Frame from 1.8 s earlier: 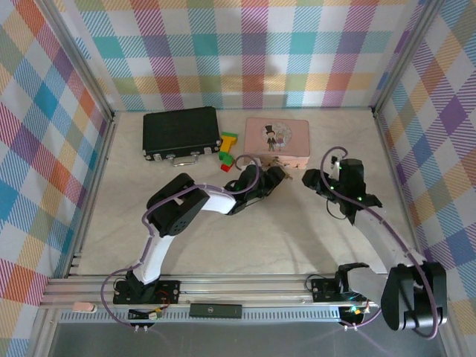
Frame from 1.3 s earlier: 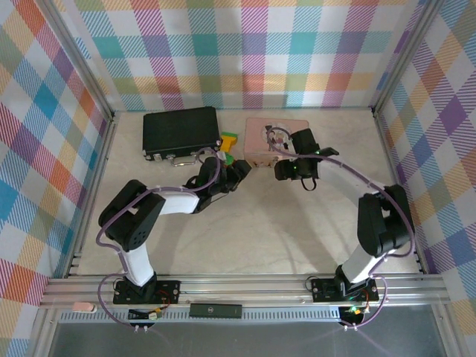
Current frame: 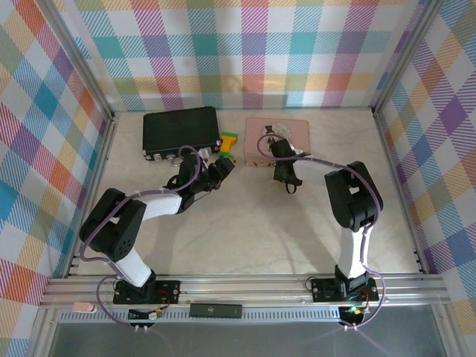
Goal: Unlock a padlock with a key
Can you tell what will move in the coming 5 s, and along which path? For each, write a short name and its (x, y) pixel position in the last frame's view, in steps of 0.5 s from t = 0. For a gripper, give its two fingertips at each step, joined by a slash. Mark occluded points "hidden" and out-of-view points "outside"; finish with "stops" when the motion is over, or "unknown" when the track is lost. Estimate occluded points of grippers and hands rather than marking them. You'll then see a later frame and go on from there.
robot's right gripper: (282, 172)/(294, 175) (285, 172)/(292, 173) (281, 172)/(286, 172) (279, 171)/(284, 171) (276, 162)/(280, 161) (281, 168)/(293, 168) (287, 170)/(296, 171) (288, 170)/(295, 171) (287, 170)/(291, 170) (278, 168)/(281, 168) (276, 161)/(290, 158)

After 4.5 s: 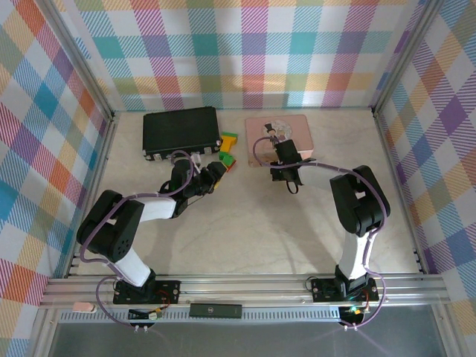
pink tin box: (279, 140) (279, 139) (279, 139) (278, 137) (278, 136) (277, 136) (277, 135) (276, 135) (276, 136) (276, 139) (273, 151)
brass padlock with key: hidden hidden hidden hidden hidden hidden hidden hidden hidden (281, 162) (269, 176)
robot's left gripper: (221, 174)/(227, 166) (222, 174)/(229, 166) (222, 174)/(229, 166) (222, 173)/(229, 165) (221, 171)/(228, 164) (221, 171)/(228, 163) (230, 165)/(237, 159) (236, 162)/(244, 157) (239, 175)/(247, 171) (234, 183)/(244, 180) (232, 188)/(242, 186)
robot's right gripper: (278, 168)/(281, 168) (276, 161)/(290, 158) (284, 165)/(300, 164) (285, 162)/(295, 162) (282, 161)/(289, 161) (278, 160)/(283, 159) (275, 155)/(278, 154) (270, 152)/(283, 152) (287, 108)/(311, 108) (277, 108)/(298, 105) (287, 128)/(307, 127)

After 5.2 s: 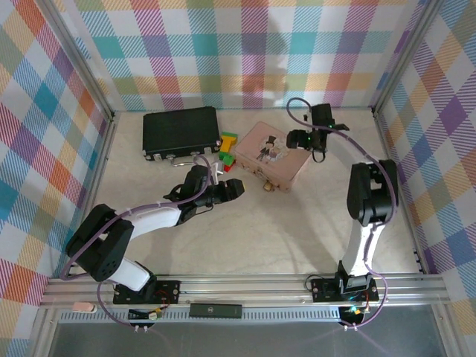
brass padlock with key: (265, 182) (260, 186) (260, 186) (261, 185) (262, 184) (260, 182) (253, 178) (245, 172) (242, 170) (229, 187) (231, 205)
robot's left gripper: (235, 187)/(245, 185) (243, 185)/(253, 183) (251, 185)/(260, 185) (258, 186)/(267, 186) (265, 186)/(268, 186) (263, 185)/(265, 184) (254, 179)/(255, 178) (247, 172)/(248, 171) (243, 168)/(244, 167) (230, 185)/(232, 184) (232, 210)/(234, 209)
robot's right gripper: (292, 140)/(312, 142) (294, 151)/(317, 154) (295, 154)/(318, 152) (294, 152)/(316, 152) (296, 151)/(318, 152) (295, 152)/(317, 153) (295, 151)/(317, 154) (297, 154)/(319, 156) (302, 146)/(326, 149) (307, 171)/(332, 174) (311, 177)/(337, 181)

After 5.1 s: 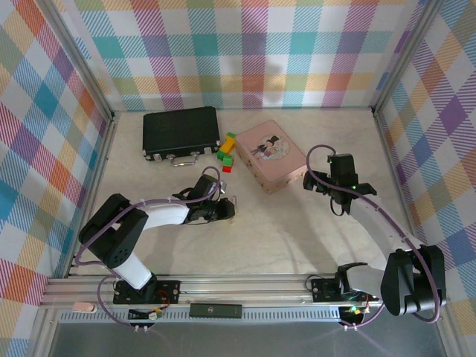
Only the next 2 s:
robot's left gripper: (231, 210)/(234, 210) (212, 194)/(233, 193) (142, 177)/(170, 170) (135, 188)/(162, 184) (146, 179)/(172, 176)
robot's right gripper: (312, 177)/(338, 181) (321, 174)/(347, 178) (321, 169)/(346, 171) stops

